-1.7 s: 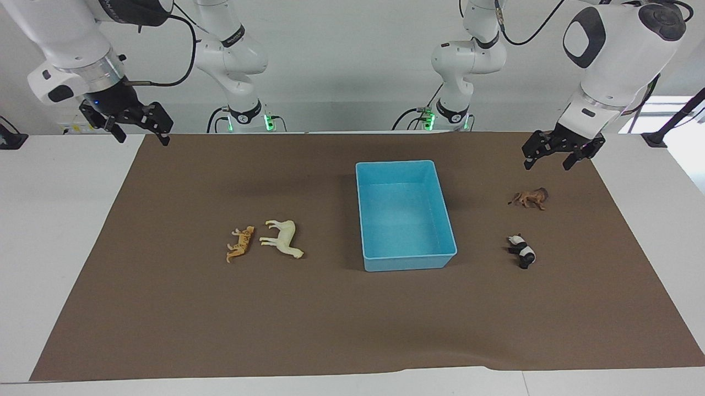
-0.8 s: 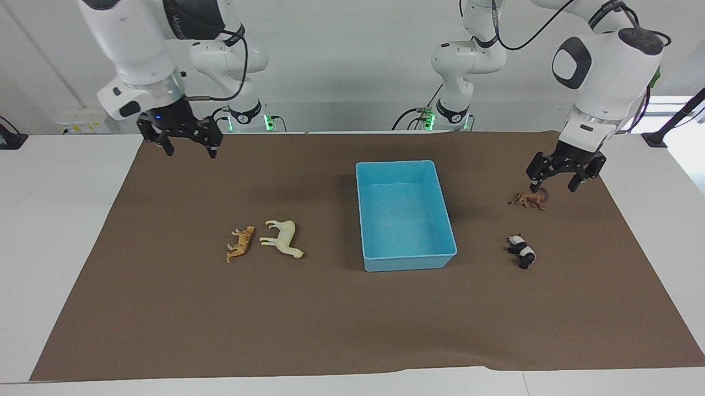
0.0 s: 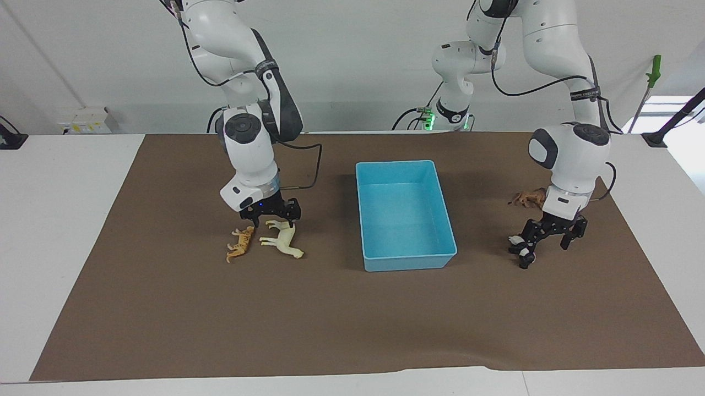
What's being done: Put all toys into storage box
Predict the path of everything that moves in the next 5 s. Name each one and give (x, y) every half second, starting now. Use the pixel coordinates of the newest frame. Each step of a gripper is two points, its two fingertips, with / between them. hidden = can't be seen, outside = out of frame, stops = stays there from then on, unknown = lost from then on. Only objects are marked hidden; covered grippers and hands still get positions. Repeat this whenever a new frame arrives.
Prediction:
cream toy horse: (283, 238) (283, 238) (282, 238) (292, 233) (340, 210) (387, 202) (394, 209) (393, 211) (391, 208) stops
black and white toy panda: (522, 251) (522, 251) (522, 251) (523, 250) (527, 249) (525, 249) (507, 238) (457, 218) (418, 228) (416, 242) (416, 242)
robot's left gripper: (533, 252)/(563, 248) (521, 266)/(551, 262) (515, 265)/(544, 261) (521, 264)/(536, 262) (526, 264)/(542, 262) (527, 265)/(542, 262) (513, 260)/(526, 256) (453, 232)/(467, 226) (419, 222)/(442, 213) (476, 227)/(503, 217) (527, 214)/(558, 215)
robot's right gripper: (258, 226)/(290, 226) (265, 229)/(295, 230) (273, 235)/(294, 236) (278, 234)/(293, 235) (341, 201)/(358, 202) (386, 198)/(401, 199) (378, 198)/(405, 202) (314, 197)/(349, 205) (230, 226)/(263, 234) (230, 231)/(259, 236) (229, 236)/(257, 241)

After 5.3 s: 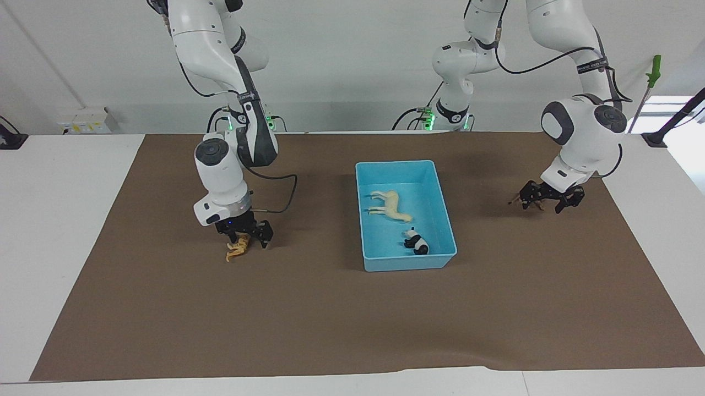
orange toy tiger: (240, 243) (240, 244) (241, 246) (286, 224) (356, 207) (384, 221) (390, 227) stops
brown toy lion: (531, 198) (531, 198) (531, 200) (532, 199) (535, 197) (540, 196) (523, 194) (448, 196) (411, 211) (414, 223) (414, 223)
robot's left gripper: (527, 208)/(557, 211) (539, 207)/(565, 209) (537, 208)/(558, 209) (541, 209)/(550, 210) (540, 210)/(544, 210) (546, 212)/(550, 212) (539, 211)/(542, 210) (457, 207)/(460, 206) (422, 212)/(431, 208) (459, 203)/(487, 193) (520, 163)/(555, 160)
robot's right gripper: (236, 242)/(264, 247) (239, 245)/(258, 249) (242, 247)/(252, 249) (273, 217)/(285, 219) (373, 207)/(384, 208) (390, 215)/(406, 217) (351, 205)/(384, 213) (235, 200)/(275, 202) (137, 177)/(178, 177) (124, 142)/(166, 145) (127, 135)/(167, 139)

